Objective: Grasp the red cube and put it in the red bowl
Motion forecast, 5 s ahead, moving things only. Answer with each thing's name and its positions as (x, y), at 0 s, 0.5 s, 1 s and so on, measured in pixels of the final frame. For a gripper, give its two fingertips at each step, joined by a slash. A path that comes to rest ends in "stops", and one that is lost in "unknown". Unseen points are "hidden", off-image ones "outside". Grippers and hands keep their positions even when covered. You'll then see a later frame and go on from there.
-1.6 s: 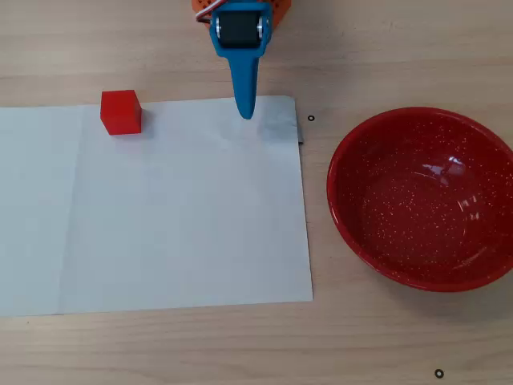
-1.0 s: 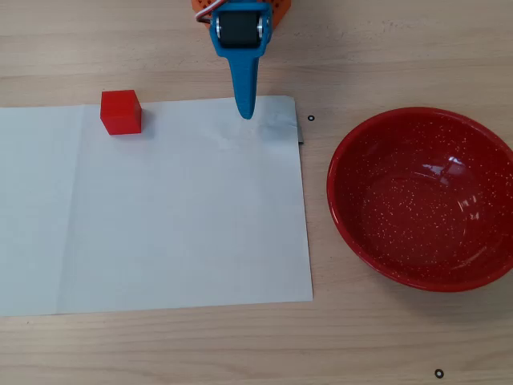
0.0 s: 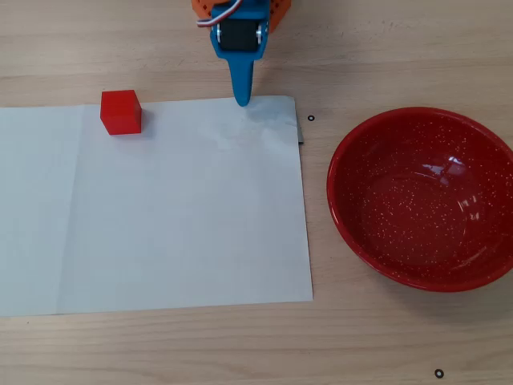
blue gripper: (243, 105)/(243, 98) (220, 88)/(221, 82) (198, 72)/(199, 66) (170, 59)/(172, 53) (126, 67)/(130, 55) (107, 90)/(106, 57) (123, 114)/(115, 50) (120, 122)/(119, 55) (120, 133)/(120, 67) (120, 144)/(121, 79) (119, 146)/(121, 85)

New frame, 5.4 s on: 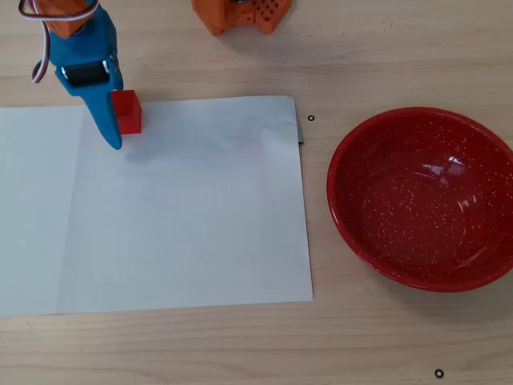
red cube: (121, 112) (122, 106) (126, 90) (137, 94) (180, 103) (324, 105) (401, 138) (415, 208) (426, 230) stops
blue gripper: (118, 148)/(120, 90) (120, 132)/(120, 91) (123, 116)/(124, 79) (133, 123)/(137, 83) (176, 134)/(178, 92) (327, 135)/(308, 93) (425, 146)/(383, 105) (438, 151)/(397, 120) (382, 108)/(372, 97) (298, 78)/(295, 72) (241, 85)/(241, 79)

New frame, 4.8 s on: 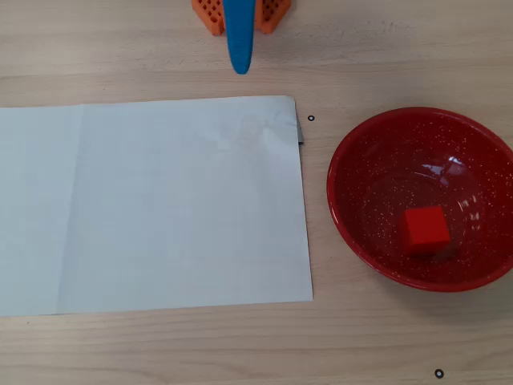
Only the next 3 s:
blue gripper: (241, 73)/(241, 68) (240, 103)/(240, 96) (243, 123)/(243, 115) (246, 130)/(245, 121) (244, 121)/(243, 113) (240, 118)/(240, 110) (240, 118)/(240, 110)

